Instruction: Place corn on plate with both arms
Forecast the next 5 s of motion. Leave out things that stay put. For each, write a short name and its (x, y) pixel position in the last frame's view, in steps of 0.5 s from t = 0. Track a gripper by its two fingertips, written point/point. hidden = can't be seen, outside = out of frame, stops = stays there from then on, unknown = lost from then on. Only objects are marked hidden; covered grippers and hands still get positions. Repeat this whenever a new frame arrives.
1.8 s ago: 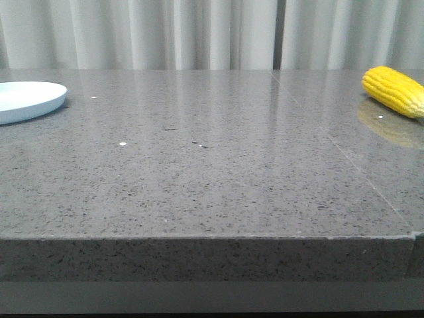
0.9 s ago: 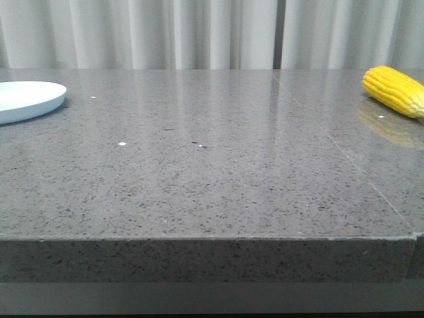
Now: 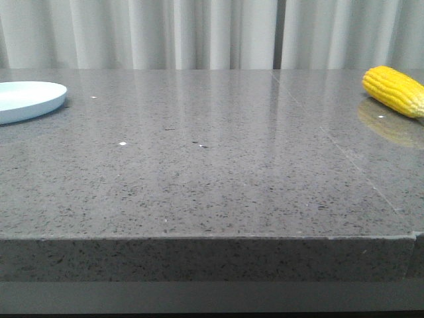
light blue plate: (3, 103) (3, 103) (3, 103) (3, 103) (3, 103) (3, 103) (7, 103) (54, 70) (156, 72) (212, 116) (211, 121)
robot's left gripper: outside outside outside outside outside outside outside outside (110, 37)/(110, 37) (160, 78)/(161, 78) (144, 80)/(167, 72)

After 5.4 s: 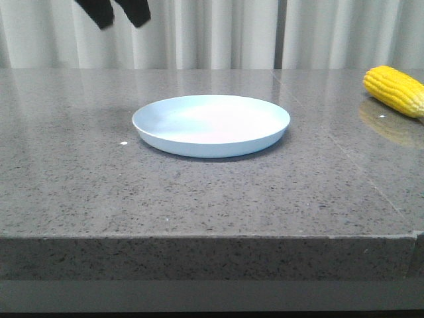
yellow corn cob: (397, 92) (397, 92) (397, 92) (397, 92) (397, 92) (397, 92) (397, 92) (396, 92) (354, 85) (277, 91) (216, 101)
robot's right gripper: outside outside outside outside outside outside (378, 75)/outside (378, 100)/(407, 101) (341, 32)/(370, 33) (216, 19)/(247, 26) (196, 114)/(227, 117)

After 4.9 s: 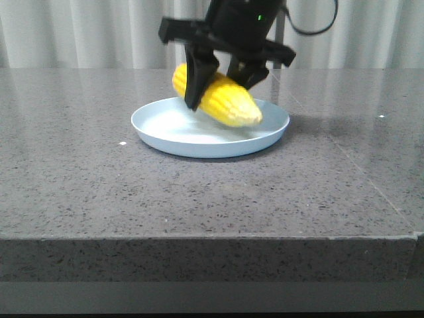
robot's right gripper: (197, 104)/(225, 107) (204, 61)/(249, 63) outside outside outside outside outside outside outside outside outside

